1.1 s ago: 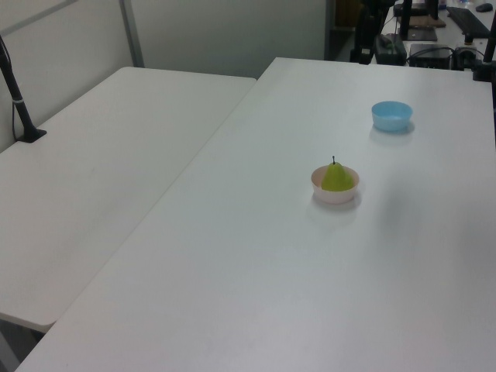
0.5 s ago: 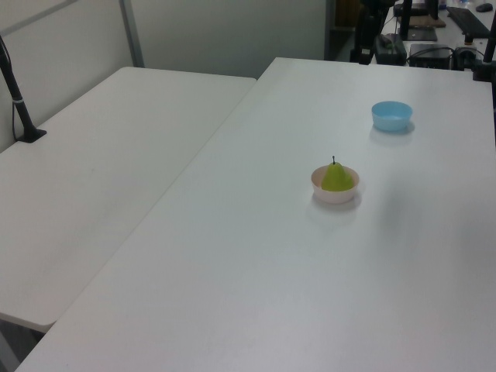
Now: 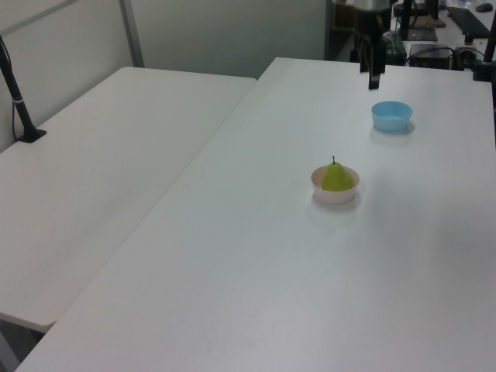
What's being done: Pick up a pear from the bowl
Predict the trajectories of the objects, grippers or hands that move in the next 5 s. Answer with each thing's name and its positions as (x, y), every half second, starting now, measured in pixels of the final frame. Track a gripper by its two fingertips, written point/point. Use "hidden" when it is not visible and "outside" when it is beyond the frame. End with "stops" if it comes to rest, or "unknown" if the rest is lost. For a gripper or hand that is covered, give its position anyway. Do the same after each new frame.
green pear: (336, 179) (336, 179) (336, 179) (336, 179) (333, 172) (327, 144) (330, 93) (337, 71) (344, 88) (349, 121) (354, 135)
gripper: (364, 74)/(372, 90) (346, 133)/(355, 151) (339, 160)/(343, 180) (337, 169)/(343, 188) (338, 174)/(342, 187) (331, 137)/(333, 151) (335, 90)/(335, 100) (349, 61)/(345, 70) (347, 87)/(342, 96) (358, 124)/(355, 134) (362, 128)/(358, 141)

